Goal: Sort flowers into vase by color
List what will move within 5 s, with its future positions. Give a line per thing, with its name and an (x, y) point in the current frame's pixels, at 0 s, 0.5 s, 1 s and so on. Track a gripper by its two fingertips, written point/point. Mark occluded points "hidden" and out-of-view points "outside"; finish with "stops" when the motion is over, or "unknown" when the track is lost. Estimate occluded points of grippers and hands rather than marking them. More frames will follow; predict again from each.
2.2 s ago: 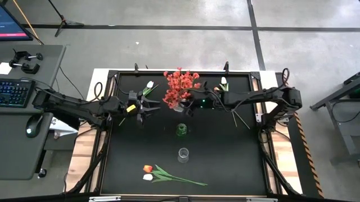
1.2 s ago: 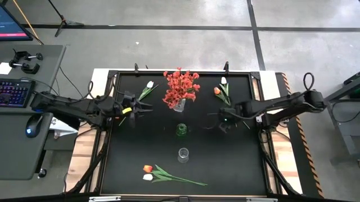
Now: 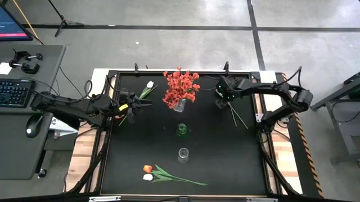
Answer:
orange tulip: (228, 104) (228, 104) (229, 103) (228, 100) (224, 98) (215, 103) (195, 102) (184, 102) (184, 103) (184, 103) (182, 107)
left gripper: (152, 104)/(152, 100) (152, 104)/(152, 100) (152, 104)/(152, 100) (151, 102)/(150, 98) (149, 99)/(148, 95) (147, 102)/(148, 98) (144, 116)/(148, 111) (144, 125)/(149, 120) (149, 128)/(152, 122) (152, 130)/(154, 124) (152, 129)/(154, 123)
right gripper: (223, 104)/(232, 99) (225, 103)/(230, 100) (227, 102)/(229, 101) (226, 98)/(227, 97) (223, 98)/(224, 96) (214, 106)/(214, 104) (194, 107)/(195, 105) (182, 107)/(183, 105) (183, 107)/(183, 105) (183, 108)/(183, 106) (181, 111)/(182, 109)

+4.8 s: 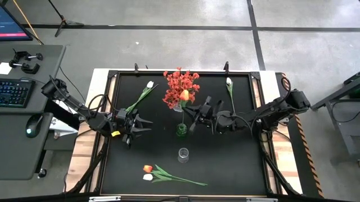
orange tulip: (183, 104) (181, 110) (182, 117) (183, 113) (181, 111) stops
left gripper: (152, 129)/(154, 123) (152, 130)/(154, 123) (153, 131)/(155, 124) (150, 129)/(152, 123) (147, 120)/(146, 116) (141, 114)/(137, 109) (144, 105)/(133, 99) (143, 103)/(132, 98) (142, 103)/(133, 99) (139, 102)/(136, 100) (138, 101)/(137, 100)
right gripper: (182, 109)/(183, 107) (180, 114)/(181, 112) (181, 121)/(184, 117) (187, 124)/(190, 114) (196, 119)/(201, 109) (200, 115)/(207, 107) (201, 116)/(207, 108) (201, 116)/(207, 109) (201, 116)/(207, 109) (201, 116)/(207, 109) (200, 118)/(206, 111)

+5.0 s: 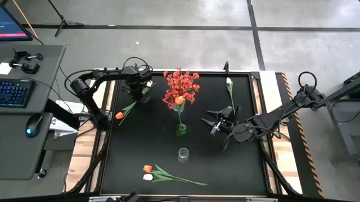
orange tulip: (134, 103) (137, 94) (142, 71) (155, 92) (165, 111) (168, 122) (169, 130) (169, 130) (169, 128) (173, 121) (217, 99)
left gripper: (138, 101)/(137, 100) (140, 91)/(138, 90) (143, 65)/(142, 63) (156, 83)/(155, 81) (167, 99)/(166, 97) (170, 111)/(170, 109) (172, 119)/(172, 117) (171, 120)/(172, 118) (171, 119)/(173, 116) (158, 99)/(160, 95) (147, 91)/(150, 87)
right gripper: (200, 118)/(206, 111) (200, 118)/(206, 111) (201, 114)/(206, 107) (195, 114)/(201, 104) (189, 114)/(194, 102) (180, 117)/(184, 107) (173, 117)/(176, 110) (172, 114)/(174, 109) (173, 114)/(174, 112) (180, 109)/(182, 106) (219, 103)/(220, 101)

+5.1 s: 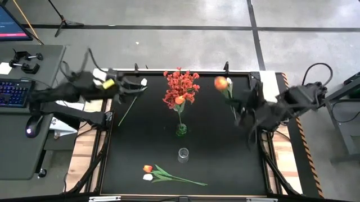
orange tulip: (228, 94) (216, 100) (205, 105) (193, 110) (191, 113) (191, 117) (193, 118) (199, 122) stops
left gripper: (145, 91)/(148, 86) (146, 98)/(148, 92) (148, 104)/(149, 98) (150, 111)/(149, 104) (152, 113)/(150, 105) (152, 113)/(150, 106) (149, 113)/(148, 106) (149, 124)/(147, 117) (148, 136)/(148, 130) (143, 152)/(144, 145) (141, 158)/(142, 151)
right gripper: (228, 102)/(229, 100) (214, 107)/(216, 105) (201, 111)/(202, 109) (188, 116)/(189, 114) (187, 119)/(189, 116) (187, 123)/(189, 118) (196, 128)/(197, 117) (216, 140)/(219, 127) (205, 169)/(208, 157) (182, 180)/(184, 170) (175, 181)/(177, 173)

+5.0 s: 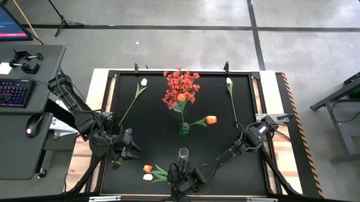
orange tulip: (170, 176) (170, 176) (170, 175) (178, 173) (188, 171) (200, 173) (180, 160) (184, 130) (203, 100) (213, 80) (195, 88)
clear glass vase: (183, 155) (184, 152) (184, 152) (184, 150) stops
left gripper: (141, 158)/(142, 151) (141, 158)/(143, 151) (142, 157)/(143, 150) (141, 147)/(142, 140) (140, 135)/(140, 128) (139, 129)/(139, 122) (138, 126)/(139, 120) (141, 122)/(141, 115) (146, 116)/(145, 109) (150, 111)/(148, 105) (152, 109)/(150, 104)
right gripper: (175, 181)/(177, 173) (175, 179)/(176, 175) (175, 178)/(176, 176) (184, 176)/(185, 174) (194, 174)/(195, 172) (209, 177)/(209, 176) (190, 163)/(190, 162) (190, 135)/(191, 134) (204, 108)/(204, 106) (209, 90)/(209, 88) (193, 97)/(194, 95)

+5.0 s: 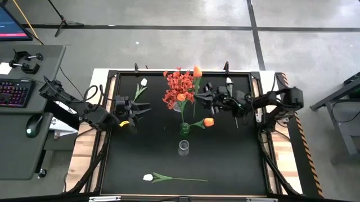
orange tulip: (200, 124) (200, 126) (199, 129) (198, 131) (201, 130) (203, 129) (204, 130) (203, 129) (203, 129) (206, 128) (208, 123)
orange tulip: (196, 87) (185, 96) (181, 103) (179, 105) (178, 107) (177, 108) (177, 109) (175, 111) (173, 112) (177, 116) (179, 119)
right gripper: (194, 97)/(195, 95) (184, 103)/(185, 101) (182, 110)/(182, 108) (180, 112)/(180, 111) (179, 113)/(180, 111) (178, 113)/(179, 111) (178, 115)/(179, 113) (178, 115)/(179, 113) (177, 117)/(178, 114) (179, 118)/(181, 112) (184, 118)/(184, 111)

